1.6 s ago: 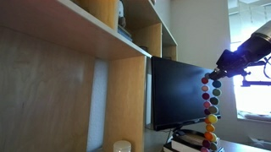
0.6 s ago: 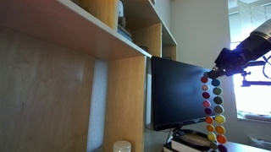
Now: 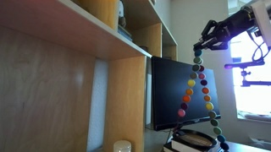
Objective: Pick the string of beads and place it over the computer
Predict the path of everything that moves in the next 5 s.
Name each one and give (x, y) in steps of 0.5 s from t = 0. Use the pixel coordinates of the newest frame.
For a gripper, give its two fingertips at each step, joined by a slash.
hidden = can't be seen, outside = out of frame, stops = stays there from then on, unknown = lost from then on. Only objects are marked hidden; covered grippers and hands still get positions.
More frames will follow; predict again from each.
string of colorful beads: (202, 96) (204, 93) (205, 89) (205, 91) (205, 93) (205, 94) (205, 90) (206, 87) (208, 86) (210, 87) (211, 84)
gripper: (196, 49)/(194, 46) (195, 40)/(193, 37) (196, 41)/(195, 38) (195, 46)/(194, 44) (195, 50)/(193, 48) (195, 50)/(193, 48) (192, 45)/(191, 43) (189, 32)/(189, 30) (190, 36)/(189, 34) (191, 39)/(191, 37) (189, 30)/(189, 28)

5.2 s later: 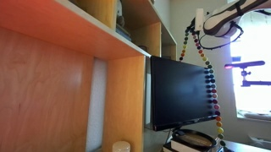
string of colorful beads: (211, 82) (210, 82) (210, 83) (210, 84) (210, 85) (209, 87) (208, 89) (208, 92) (209, 96) (210, 101) (210, 101)
gripper: (188, 30)/(188, 28) (186, 30)/(187, 28) (186, 30)/(186, 28) (186, 31)/(186, 28) (184, 37)/(184, 28) (181, 43)/(180, 33) (184, 46)/(183, 38) (186, 49)/(185, 45) (191, 57)/(188, 56) (191, 53)/(190, 53) (188, 47)/(187, 45)

